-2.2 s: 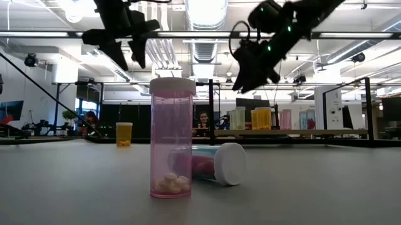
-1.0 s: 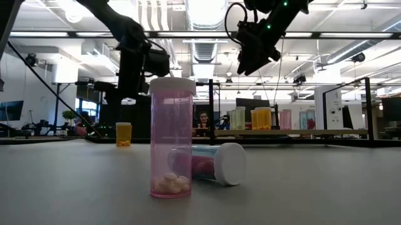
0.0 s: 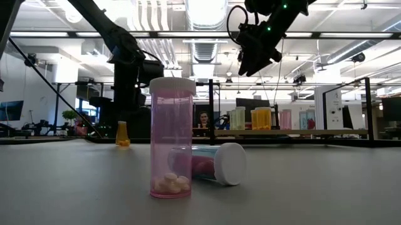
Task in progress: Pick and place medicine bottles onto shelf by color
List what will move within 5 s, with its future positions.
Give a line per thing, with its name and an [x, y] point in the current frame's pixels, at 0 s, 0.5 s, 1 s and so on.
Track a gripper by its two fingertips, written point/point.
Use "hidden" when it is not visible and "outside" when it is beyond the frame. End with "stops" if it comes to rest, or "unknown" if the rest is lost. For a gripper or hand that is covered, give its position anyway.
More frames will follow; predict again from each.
orange pill bottle: [123, 134] [160, 100] [196, 66] [231, 70] [227, 111] [204, 130] [199, 134] [197, 135] [195, 135] stops
robot's left gripper: [117, 133]/[127, 135] [136, 114]/[147, 112] [187, 72]/[197, 61] [222, 78]/[235, 64] [216, 115]/[232, 108] [195, 131]/[209, 130] [189, 133]/[202, 133] [190, 128]/[208, 127] [183, 81]/[200, 75] [145, 69]/[156, 64] [158, 68]/[165, 57]
robot's right gripper: [240, 75]/[247, 76] [245, 78]/[250, 79] [246, 55]/[243, 65] [275, 47]/[269, 58] [279, 47]/[274, 60] [278, 49]/[273, 62] [274, 46]/[270, 59] [274, 46]/[270, 59] [271, 58]/[270, 70] [248, 61]/[253, 73] [211, 76]/[220, 86]

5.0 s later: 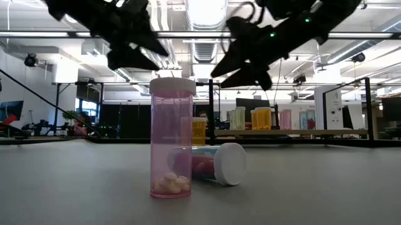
orange pill bottle: [194, 135] [194, 135] [192, 135] [183, 134] [195, 121] [216, 108] [242, 108] [268, 109] [272, 112] [271, 115] [269, 116]
robot's right gripper: [211, 76]/[220, 86] [205, 120]/[214, 120] [193, 130]/[204, 130] [177, 136]/[189, 136] [175, 135]/[185, 135] [214, 100]/[223, 103] [259, 94]/[270, 96] [263, 109]/[275, 110] [265, 115]/[276, 115] [261, 119]/[273, 120] [260, 119]/[272, 120]

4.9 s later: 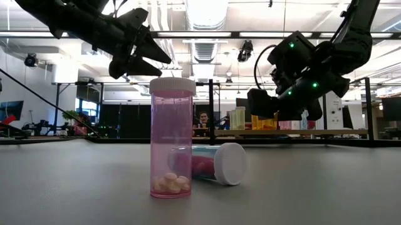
robot's left gripper: [161, 72]/[169, 62] [161, 72]/[168, 62] [161, 72]/[168, 62] [161, 73]/[168, 62] [161, 73]/[168, 62] [160, 73]/[168, 63] [160, 73]/[168, 63] [160, 73]/[168, 63] [160, 73]/[168, 63] [163, 73]/[168, 55] [153, 63]/[158, 34]
robot's right gripper: [260, 119]/[272, 120] [260, 120]/[272, 121] [260, 120]/[272, 121] [258, 121]/[273, 122] [251, 122]/[268, 122] [255, 126]/[273, 121] [261, 125]/[279, 120] [263, 116]/[283, 119] [268, 87]/[284, 107] [314, 54]/[309, 91] [301, 33]/[286, 75]

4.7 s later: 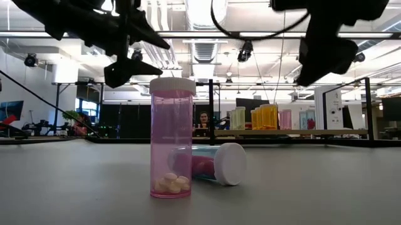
blue pill bottle with red pills: [207, 164] [207, 164] [207, 164] [207, 164] [219, 153] [233, 138] [297, 55] [323, 31] [299, 26] [266, 16] [249, 11]
robot's left gripper: [161, 72]/[167, 50] [146, 57]/[150, 24] [129, 18]/outside [126, 5]/outside [130, 9]/outside [130, 10]/outside [134, 15]/outside [145, 27]/outside outside [228, 24]/[236, 18] [237, 20]/[246, 14]
robot's right gripper: [314, 36]/[304, 82] [278, 47]/[274, 84] [216, 110]/[243, 127] [203, 177]/[238, 173] [225, 181]/[243, 173] [250, 163]/[257, 159] [316, 41]/[314, 44] [344, 24]/[345, 28] [329, 16]/[333, 24] [274, 8]/[279, 16] [256, 3]/[259, 11]

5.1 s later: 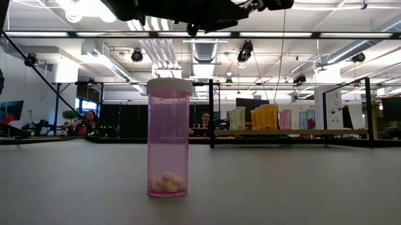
robot's left gripper: [237, 22]/[245, 15] [240, 18]/[244, 16] [241, 17]/[244, 14] [237, 7]/[241, 4] outside outside outside outside outside outside outside
robot's right gripper: [256, 3]/[260, 11] [256, 3]/[259, 11] [254, 1]/[260, 14] outside outside outside outside outside outside outside outside

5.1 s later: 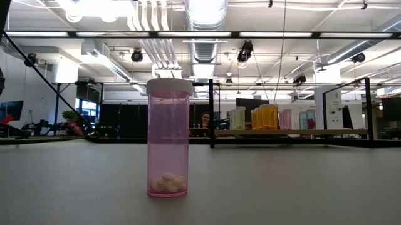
blue pill bottle with red pills: hidden [293, 6] [294, 54] [311, 87] [319, 98] [324, 104] [330, 109] [311, 101] [318, 105] [323, 114] [324, 117]
robot's right gripper: outside [285, 10]/[290, 9] [289, 55]/[295, 57] [308, 86]/[315, 87] [315, 101]/[321, 102] [323, 106]/[330, 107] [324, 107]/[331, 107] [306, 100]/[312, 99] [312, 107]/[318, 106] [317, 114]/[324, 113] [320, 119]/[327, 119]

